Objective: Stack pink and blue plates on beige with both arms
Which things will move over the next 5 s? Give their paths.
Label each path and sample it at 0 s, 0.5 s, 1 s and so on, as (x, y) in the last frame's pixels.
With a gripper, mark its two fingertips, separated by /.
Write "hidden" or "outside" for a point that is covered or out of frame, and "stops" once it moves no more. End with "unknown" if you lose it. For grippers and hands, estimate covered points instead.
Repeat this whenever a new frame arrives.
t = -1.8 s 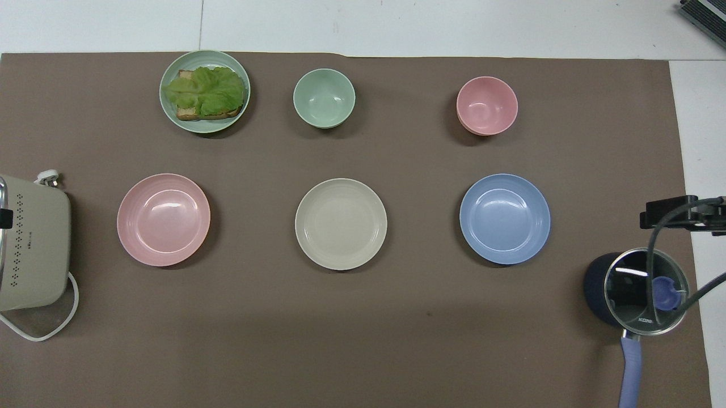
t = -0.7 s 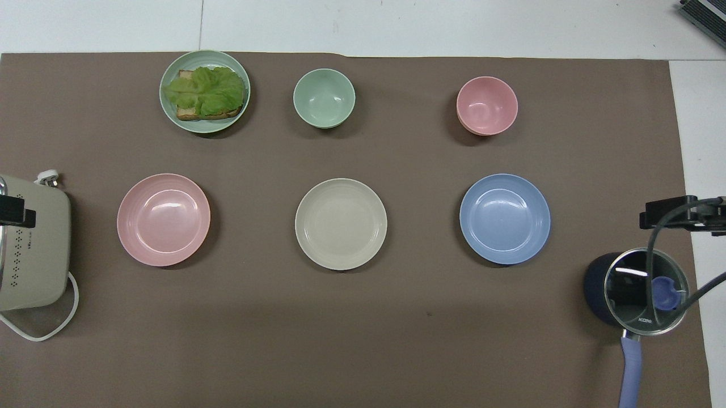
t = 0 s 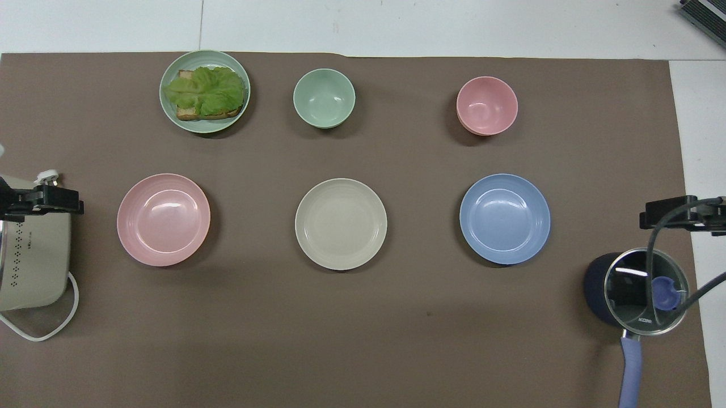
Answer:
pink plate: (163, 220) (163, 220) (163, 220) (163, 220) (163, 220) (163, 220) (164, 220) (167, 220) (171, 222) (225, 214) (280, 207)
robot's left gripper: (79, 206)/(23, 214) (108, 214)/(59, 219) (125, 216)/(82, 222) (138, 219)/(97, 224) (133, 221)/(112, 225) (130, 222)/(117, 225) (130, 224)/(119, 226) (126, 224)/(122, 225) (121, 226)/(119, 226) (172, 215)/(170, 215) (232, 216)/(230, 216)

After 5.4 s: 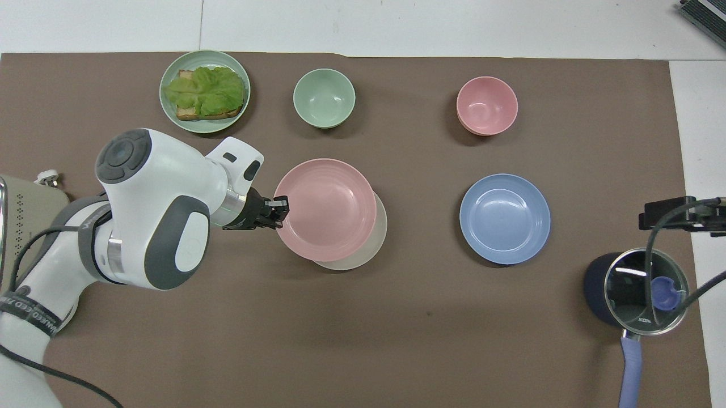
pink plate: (324, 210) (338, 218) stops
blue plate: (505, 219) (505, 219) (505, 219) (505, 219) (505, 219) (505, 219) (505, 219) (505, 219) (505, 219) (505, 219) (460, 206)
robot's left gripper: (280, 219)/(278, 220) (295, 226)/(293, 226) (300, 223)/(287, 227) (307, 210)/(272, 221) (231, 184)/(188, 194) (152, 178)/(104, 185) (102, 174)/(44, 179) (82, 174)/(19, 180) (77, 176)/(12, 181) stops
robot's right gripper: (712, 228)/(645, 221) (712, 230)/(644, 223) (712, 230)/(645, 223) (711, 230)/(644, 224) (681, 219)/(619, 214) (603, 199)/(555, 196) (571, 205)/(531, 204) (567, 217)/(531, 217) (548, 220)/(537, 220) (549, 212)/(547, 212) (518, 194)/(516, 195)

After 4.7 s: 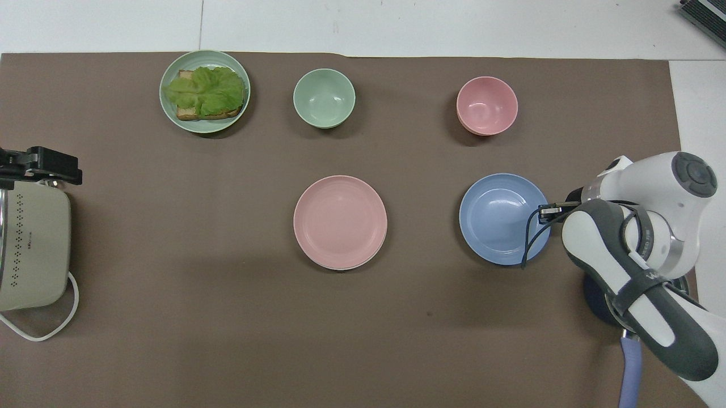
blue plate: (505, 219) (439, 200) (362, 206) (348, 216) (340, 222) stops
robot's right gripper: (549, 207)/(547, 207) (490, 190)/(487, 191) (410, 201)/(407, 201) (384, 215)/(381, 216) (384, 215)/(381, 215) (384, 215)/(382, 215) (387, 213)/(380, 214) (402, 201)/(371, 205) (483, 160)/(440, 165) (572, 167)/(522, 168) (650, 181)/(591, 177)

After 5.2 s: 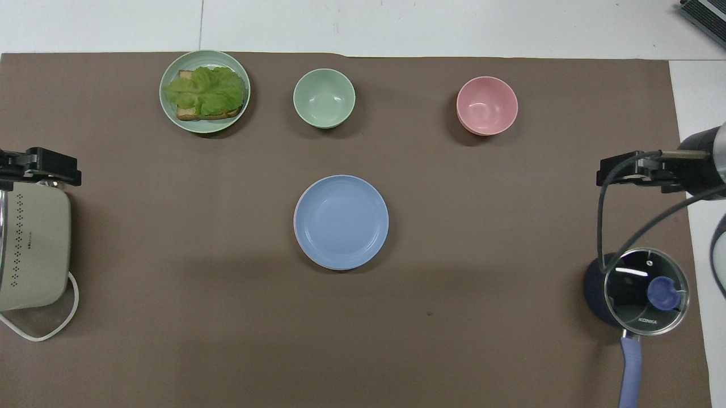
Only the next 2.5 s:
robot's right gripper: (671, 187)/(609, 179) outside/(661, 195) (719, 211)/(654, 204) stops

